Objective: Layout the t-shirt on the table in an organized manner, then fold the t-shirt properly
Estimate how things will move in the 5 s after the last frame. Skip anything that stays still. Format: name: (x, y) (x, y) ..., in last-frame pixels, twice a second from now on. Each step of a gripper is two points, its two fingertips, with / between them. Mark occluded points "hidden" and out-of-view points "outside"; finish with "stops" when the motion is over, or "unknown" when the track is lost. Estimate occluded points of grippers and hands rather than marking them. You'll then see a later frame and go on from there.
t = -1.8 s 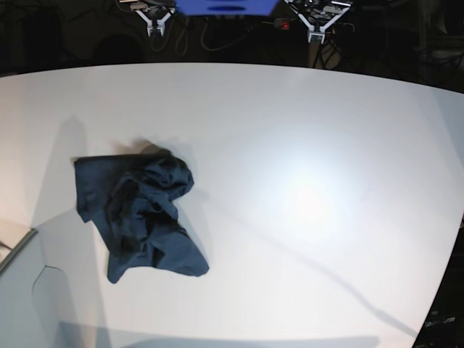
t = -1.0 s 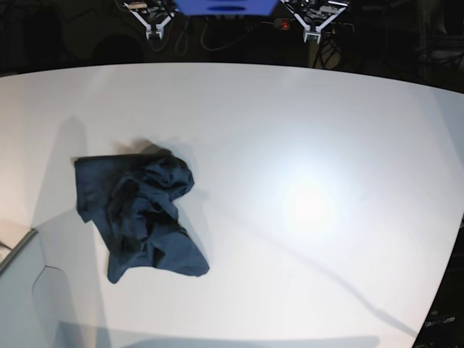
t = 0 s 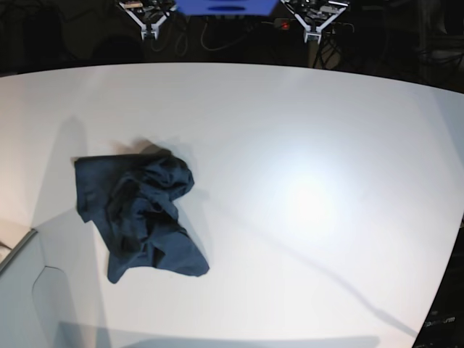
dark blue t-shirt: (140, 214) (140, 214) (140, 214) (140, 214) (140, 214) (140, 214) (140, 214) (140, 214) (156, 199) (204, 169) (204, 169)
robot's left gripper: (308, 6)/(308, 6) (319, 8)/(319, 8) (324, 26)/(324, 26) (356, 80)/(355, 80) (367, 114)/(347, 112) (367, 119)/(347, 118) (366, 122)/(346, 121) (366, 122)/(346, 120) (364, 121)/(344, 120) (362, 127)/(342, 129) (372, 129)/(328, 134)
robot's right gripper: (159, 8)/(159, 8) (150, 1)/(149, 1) (136, 20)/(135, 20) (105, 88)/(104, 89) (146, 175)/(125, 176) (153, 196)/(132, 197) (153, 190)/(133, 192) (154, 183)/(134, 185) (188, 183)/(185, 185) (254, 138)/(251, 141) (233, 141)/(213, 155)

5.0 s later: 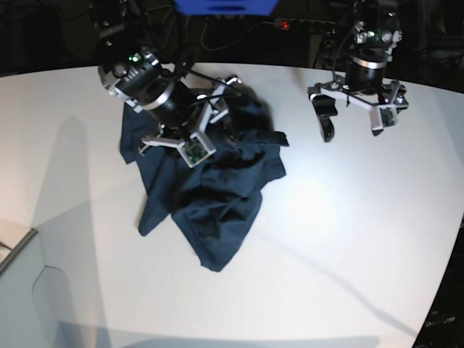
dark blue t-shirt: (204, 169) (205, 167) (205, 167) (205, 167) (203, 167) (202, 170) (207, 170) (227, 165) (248, 159) (257, 159) (246, 171)
robot's left gripper: (372, 129)/(328, 134) (326, 134)/(282, 133) (311, 147)/(266, 145) (316, 131)/(276, 135) (292, 135)/(253, 137) (264, 142)/(259, 142) (292, 167)/(292, 167) (360, 168)/(359, 168) (396, 155)/(396, 155) (389, 151)/(388, 151) (296, 272)/(295, 272)
robot's right gripper: (233, 141)/(213, 155) (203, 143)/(183, 155) (165, 144)/(144, 152) (151, 141)/(130, 149) (152, 133)/(132, 141) (153, 133)/(132, 141) (151, 136)/(131, 144) (156, 137)/(138, 143) (173, 176)/(151, 182) (248, 178)/(225, 192) (112, 196)/(87, 199)

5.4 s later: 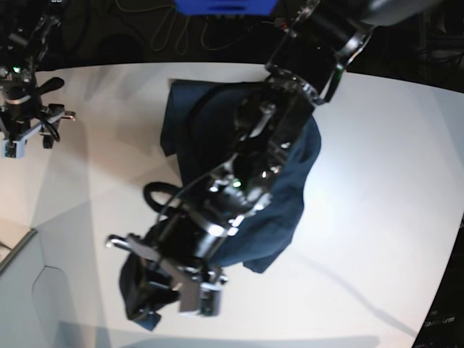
dark blue t-shirt: (228, 189) (197, 188) (183, 187) (182, 186) (182, 186) (184, 185) (196, 179) (214, 178) (221, 176) (216, 175) (215, 180)
robot's left gripper: (145, 314)/(144, 314) (99, 293)/(84, 283) (203, 224)/(172, 210) (291, 108)/(262, 98) (269, 109)/(241, 104) (252, 125)/(240, 124) (280, 148)/(277, 147) (314, 157)/(311, 156) (307, 141)/(304, 140) (308, 130)/(281, 116) (249, 95)/(222, 79)
robot's right gripper: (50, 146)/(28, 143) (61, 129)/(38, 124) (70, 128)/(48, 122) (86, 146)/(62, 145) (93, 144)/(69, 143) (91, 135)/(66, 134) (117, 138)/(92, 140) (160, 127)/(138, 132) (144, 150)/(141, 151) (102, 220)/(99, 220) (101, 233)/(98, 234)

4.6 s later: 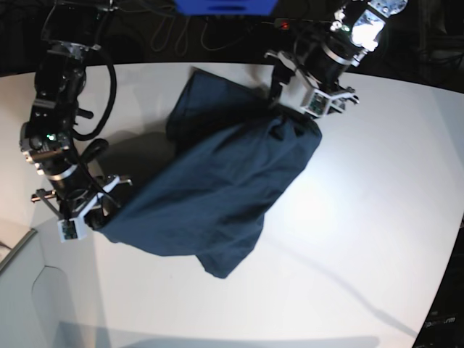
dark blue t-shirt: (215, 175) (215, 181) (216, 187) (227, 191) (236, 197) (223, 205) (221, 205) (221, 205) (220, 201) (230, 188) (239, 178)
robot's left gripper: (299, 118)/(270, 103) (247, 96)/(220, 80) (230, 112)/(226, 110) (336, 144)/(334, 144) (405, 226)/(403, 226) (392, 220)/(367, 218) (314, 149)/(285, 144) (302, 140)/(275, 136) (284, 145)/(283, 145) (385, 176)/(384, 176) (392, 160)/(391, 160)
robot's right gripper: (101, 223)/(98, 224) (101, 231)/(98, 231) (101, 228)/(98, 228) (96, 227)/(93, 228) (101, 216)/(98, 216) (104, 213)/(101, 214) (110, 212)/(107, 213) (111, 206)/(108, 207) (114, 176)/(111, 176) (185, 119)/(178, 122) (149, 118)/(125, 125)

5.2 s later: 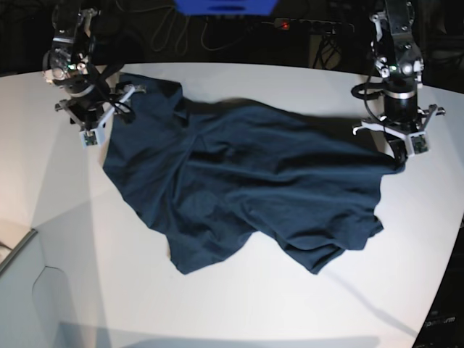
dark blue t-shirt: (240, 176) (240, 175) (244, 179) (251, 226) (237, 270) (223, 314) (220, 273) (231, 228) (246, 206) (252, 198) (253, 196)
robot's left gripper: (401, 159)/(400, 160) (400, 159)/(399, 159) (416, 162)/(415, 163) (407, 292)/(405, 293) outside outside (368, 277)/(367, 277) (400, 169)/(399, 169) (420, 140)/(419, 140) (427, 134)/(426, 134) (427, 134)/(425, 134)
robot's right gripper: (129, 121)/(106, 124) (148, 120)/(134, 122) (117, 135)/(115, 135) (103, 267)/(101, 267) outside outside (106, 239)/(104, 239) (125, 130)/(124, 131) (128, 104)/(126, 105) (145, 100)/(143, 100) (114, 139)/(89, 146)

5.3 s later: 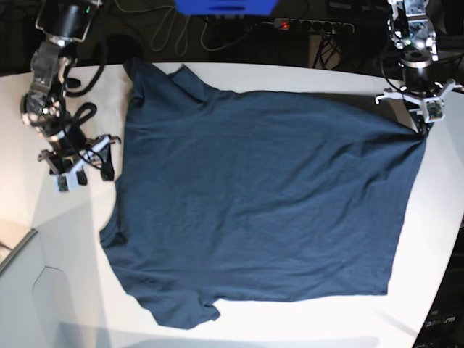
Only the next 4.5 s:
dark blue t-shirt: (252, 195) (252, 195) (252, 195) (253, 195) (255, 195) (254, 195) (246, 195) (242, 195) stops
robot's right gripper: (111, 179)/(88, 182) (108, 188)/(92, 188) (124, 187)/(107, 187) (129, 184)/(112, 184) (151, 184)/(133, 186) (122, 188)/(121, 189) (84, 196)/(84, 196) (79, 192)/(72, 192) (87, 167)/(60, 169) (140, 94)/(113, 97)

